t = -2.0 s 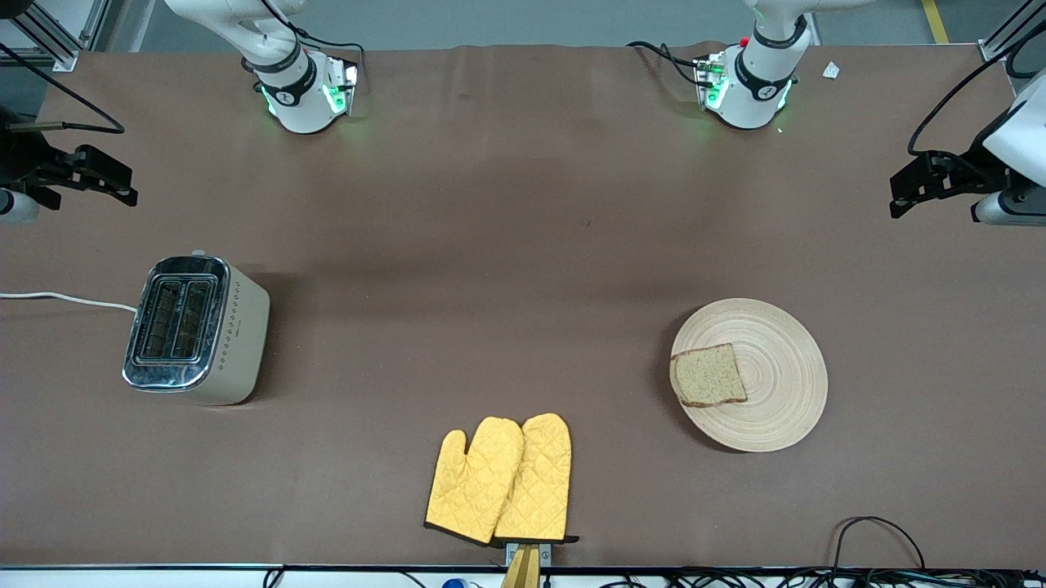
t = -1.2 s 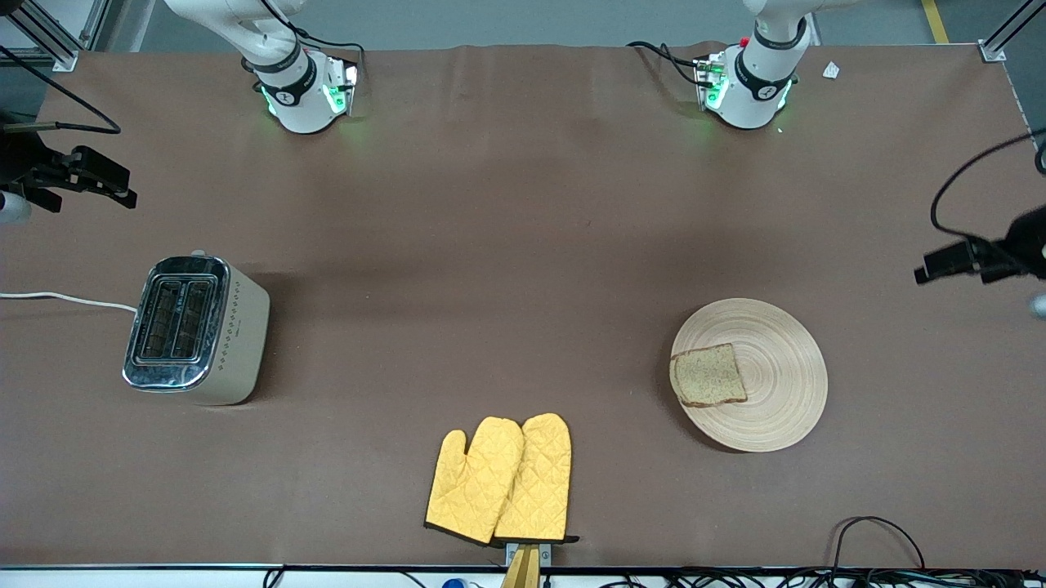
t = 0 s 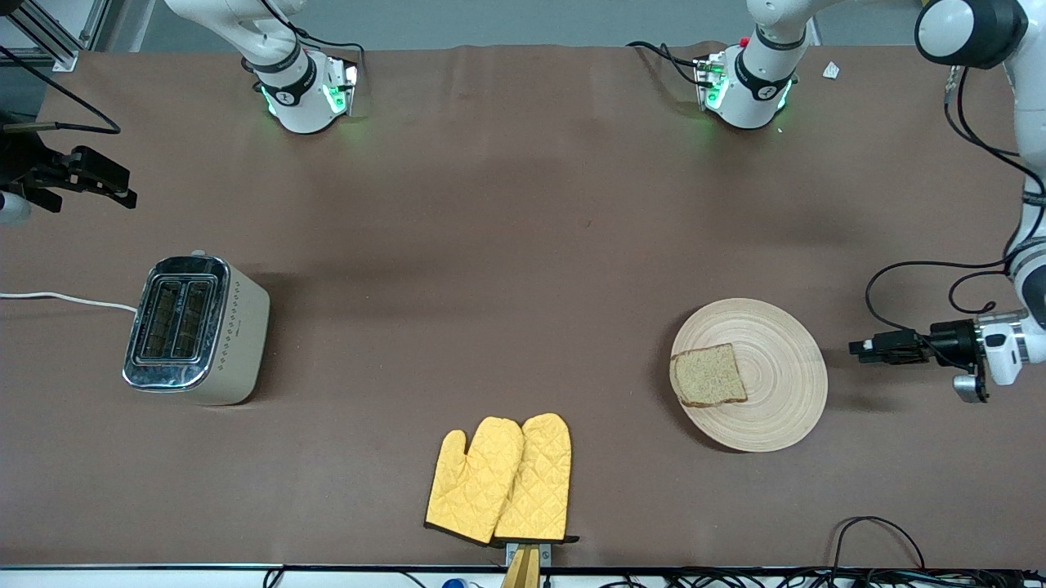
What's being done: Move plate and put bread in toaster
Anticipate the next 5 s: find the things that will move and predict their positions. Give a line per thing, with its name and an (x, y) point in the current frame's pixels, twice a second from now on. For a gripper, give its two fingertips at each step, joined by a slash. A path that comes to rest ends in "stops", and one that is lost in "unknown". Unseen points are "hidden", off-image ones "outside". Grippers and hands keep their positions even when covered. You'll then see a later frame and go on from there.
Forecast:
round wooden plate: (749, 374) (749, 374) (749, 374) (745, 374) (708, 371) (657, 366) (585, 366) (514, 362) (500, 345) stops
slice of bread: (708, 376) (708, 376) (708, 376) (704, 376) (667, 367) (616, 355) (542, 350) (475, 350) (463, 332) stops
robot's left gripper: (852, 349)/(861, 358) (830, 354)/(834, 361) (816, 359)/(819, 366) (802, 367)/(803, 371) (792, 372)/(792, 373) (744, 380)/(744, 381) (646, 375)/(647, 377) (565, 369)/(567, 371) (559, 349)/(561, 351) (554, 343)/(559, 345) (578, 361)/(599, 370)
robot's right gripper: (63, 206)/(132, 202) (63, 206)/(133, 202) (64, 206)/(133, 202) (65, 206)/(134, 202) (65, 206)/(134, 202) (122, 230)/(184, 223) (202, 287)/(257, 284) (287, 318)/(334, 323) (344, 332)/(387, 337) (394, 329)/(436, 332) (407, 317)/(445, 322)

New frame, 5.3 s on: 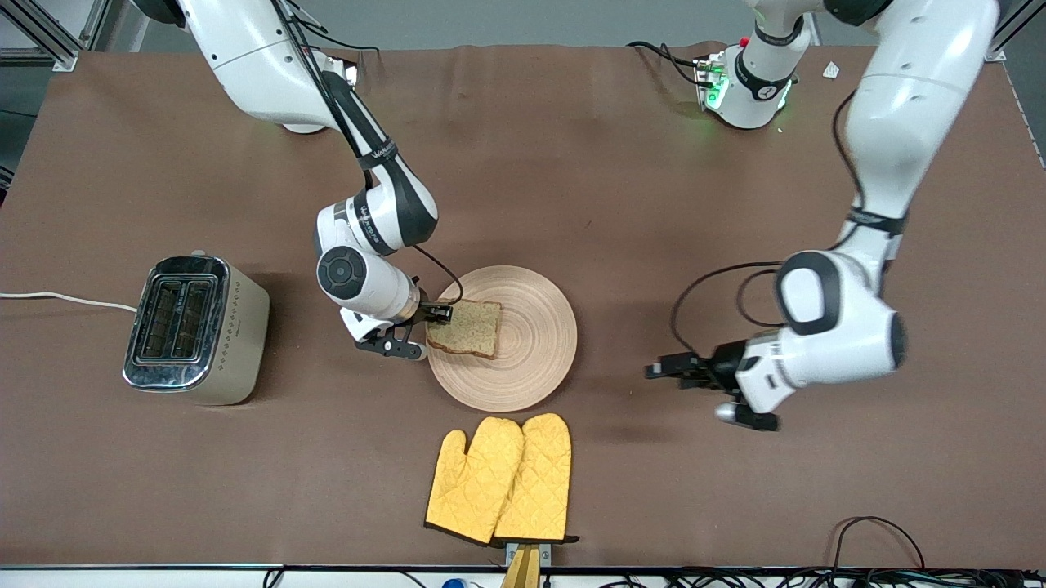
slice of bread: (464, 327) (464, 327) (462, 325) (421, 318) (325, 307) (233, 306) (141, 305) (139, 308) (152, 315) (177, 321) hidden
robot's left gripper: (646, 374)/(677, 383) (732, 369)/(774, 378) (784, 329)/(839, 335) (867, 282)/(933, 283) (886, 262)/(958, 263) (880, 249)/(952, 250) (890, 246)/(962, 246) (886, 224)/(961, 220) (879, 210)/(951, 205) stops
robot's right gripper: (421, 316)/(443, 320) (424, 316)/(442, 319) (429, 315)/(432, 316) (414, 302)/(417, 303) (278, 278)/(281, 278) (146, 268)/(149, 269) (125, 282)/(129, 283) (128, 283)/(132, 284) (140, 291)/(143, 291) (162, 299)/(167, 300) (149, 304)/(190, 313)

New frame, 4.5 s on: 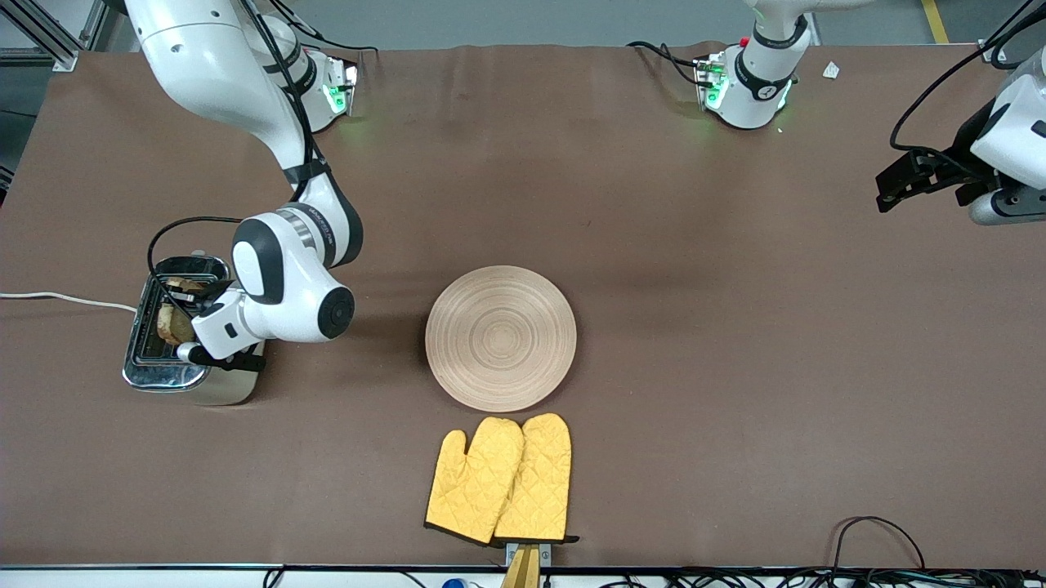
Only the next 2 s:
robot's right gripper: (164, 299)/(168, 300) (148, 305)/(191, 315) (135, 309)/(203, 317) (83, 274)/(153, 286) (68, 240)/(129, 247)

